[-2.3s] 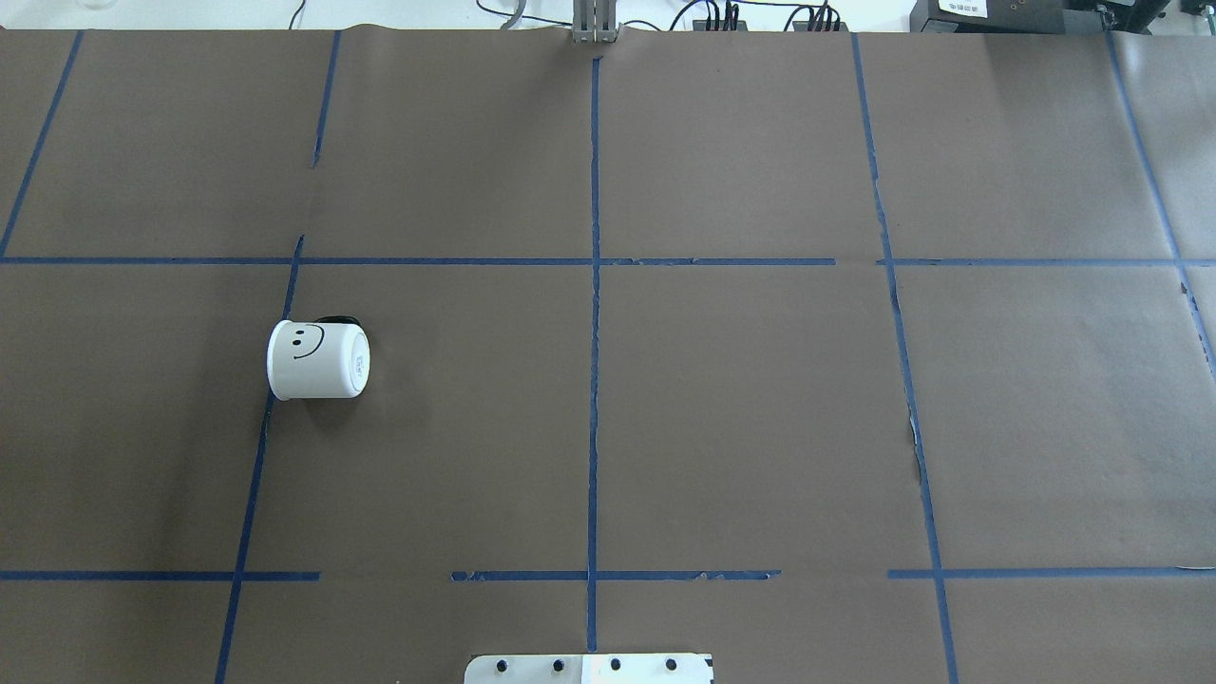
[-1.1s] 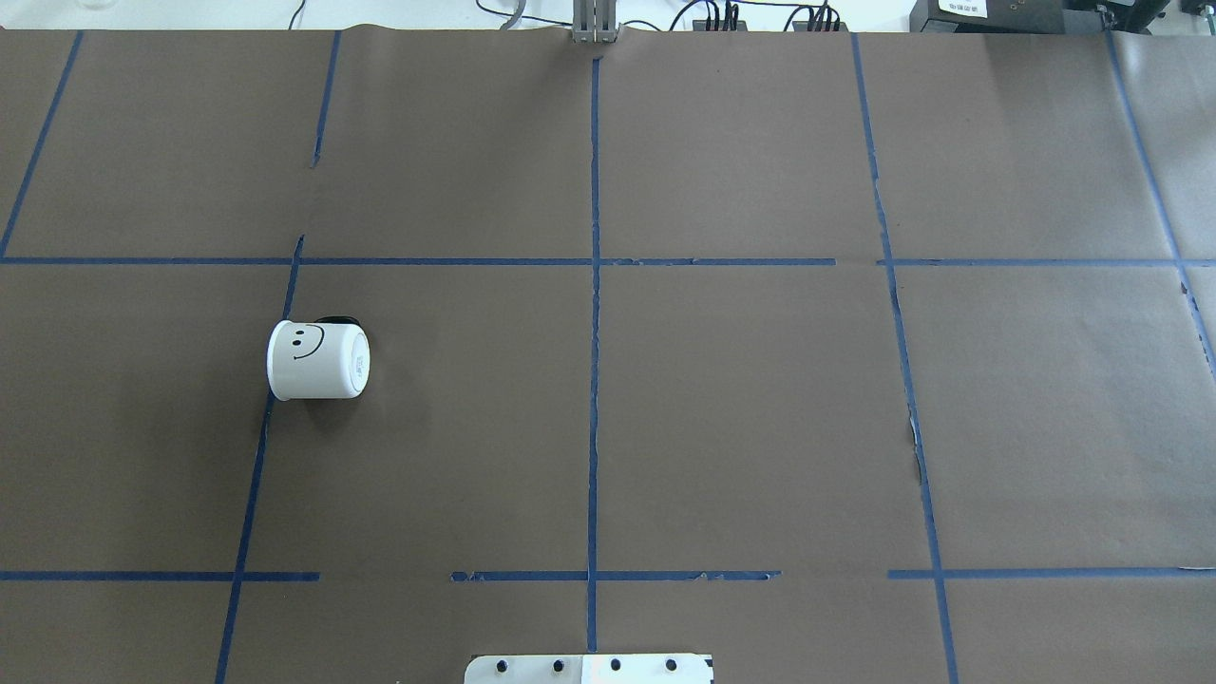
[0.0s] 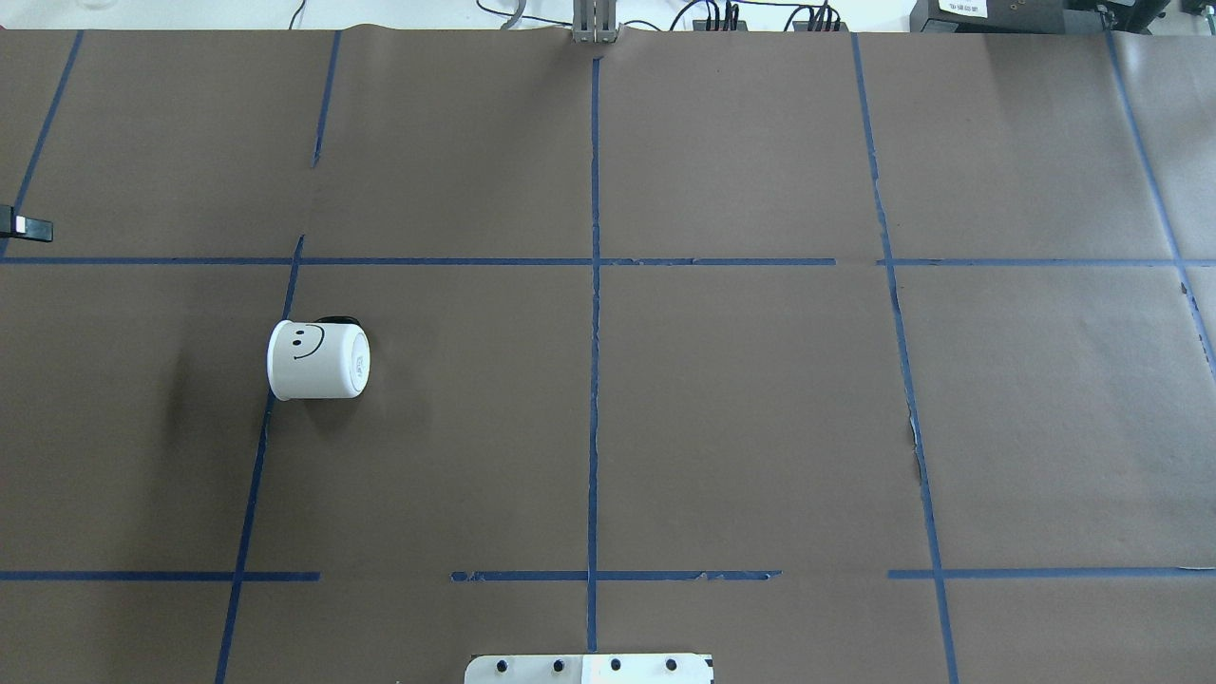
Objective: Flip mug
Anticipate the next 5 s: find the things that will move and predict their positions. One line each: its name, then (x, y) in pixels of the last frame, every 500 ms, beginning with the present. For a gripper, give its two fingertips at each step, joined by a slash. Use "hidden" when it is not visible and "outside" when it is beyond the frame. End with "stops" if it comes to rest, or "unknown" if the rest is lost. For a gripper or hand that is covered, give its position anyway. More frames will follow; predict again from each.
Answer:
robot's left gripper: outside/(43, 231) (34, 272)/(71, 260) (94, 289)/(121, 271) (179, 296)/(200, 274) (239, 323)/(261, 301) (248, 328)/(270, 306) (265, 332)/(288, 310) (289, 343)/(313, 321) (301, 352)/(324, 330) (308, 355)/(331, 335) (313, 354)/(333, 336)

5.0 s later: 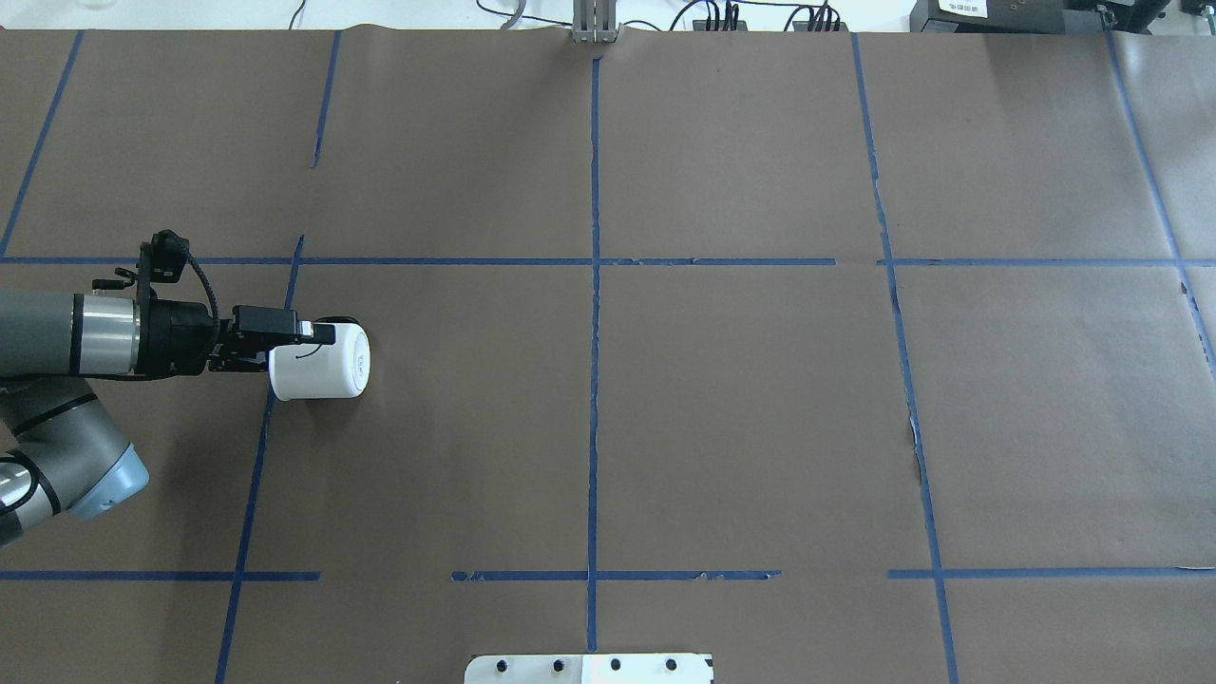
white smiley mug: (319, 359) (322, 359) (329, 358) (340, 359) (352, 362) (360, 366) (413, 346) (482, 313) (544, 300) (585, 313) (595, 331)
robot's left gripper: (313, 354)/(333, 336) (320, 352)/(336, 336) (327, 352)/(341, 340) (336, 354)/(344, 347) (351, 356)/(353, 355) (367, 359)/(369, 357) (424, 332)/(427, 329) (504, 294)/(508, 291) (578, 282)/(583, 280) (631, 307)/(637, 306) (631, 322)/(637, 322)

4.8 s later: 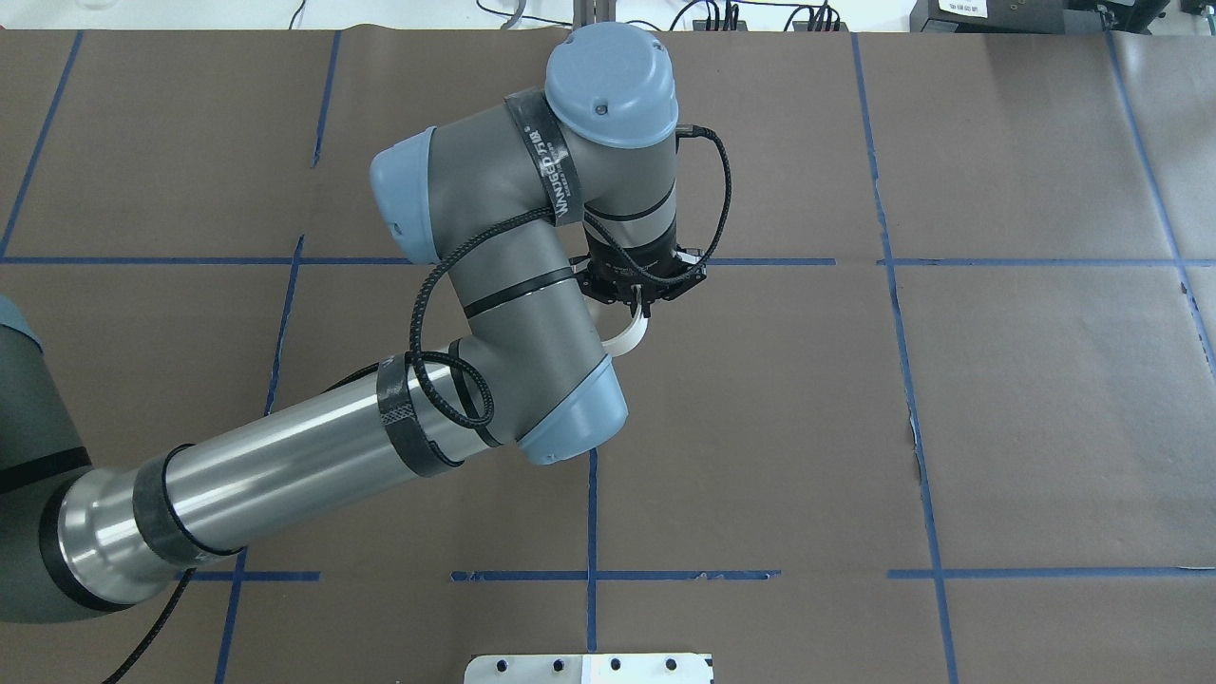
white smiley mug: (595, 315) (595, 353) hidden hidden hidden (595, 384) stops
robot's left gripper: (635, 311)/(641, 310) (627, 363)/(632, 364) (623, 384)/(628, 385) (621, 386)/(626, 386) (619, 386)/(625, 387) (589, 377)/(655, 386) (568, 336)/(649, 344) (495, 274)/(579, 283) (347, 188)/(424, 214) (179, 135)/(254, 167) (54, 106)/(129, 137)

